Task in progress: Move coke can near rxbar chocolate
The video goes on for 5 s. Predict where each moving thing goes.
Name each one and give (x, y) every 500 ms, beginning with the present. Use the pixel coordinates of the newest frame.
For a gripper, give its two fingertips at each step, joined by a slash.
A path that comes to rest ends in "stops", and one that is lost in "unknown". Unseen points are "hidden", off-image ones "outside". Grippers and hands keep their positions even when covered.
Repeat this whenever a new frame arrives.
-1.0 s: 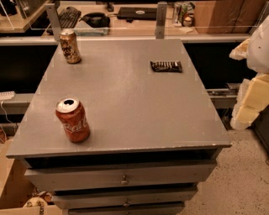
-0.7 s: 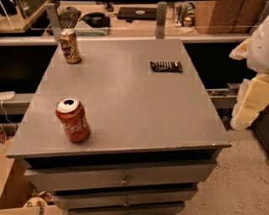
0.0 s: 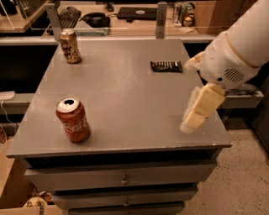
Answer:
red coke can: (73, 120) (73, 120) (73, 120) (73, 120) (73, 120) (73, 120) (73, 120) (75, 115) (85, 103) (104, 80) (118, 71)
white robot gripper with yellow fingers: (185, 130)/(186, 66) (154, 131)/(158, 69) (146, 130)/(152, 68) (126, 134)/(136, 73) (99, 143)/(113, 84) (74, 147)/(94, 87) (53, 142)/(75, 91) (52, 125)/(69, 92) (67, 111)/(82, 82) (85, 84)/(101, 57) (99, 75)/(114, 49)

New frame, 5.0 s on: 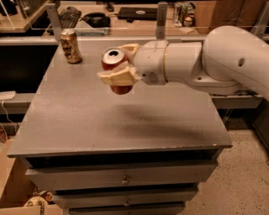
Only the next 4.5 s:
red coke can: (118, 71) (148, 60) (175, 58) (182, 59) (190, 60) (190, 61) (190, 62) stops
white robot gripper with yellow fingers: (99, 75)/(114, 49) (132, 63)/(148, 39) (160, 59)/(177, 39) (168, 59)/(185, 42) (176, 58)/(192, 44) (175, 60)/(192, 46) (174, 63)/(192, 49) (174, 70)/(206, 45) (181, 71)/(213, 41) (195, 66)/(228, 26)

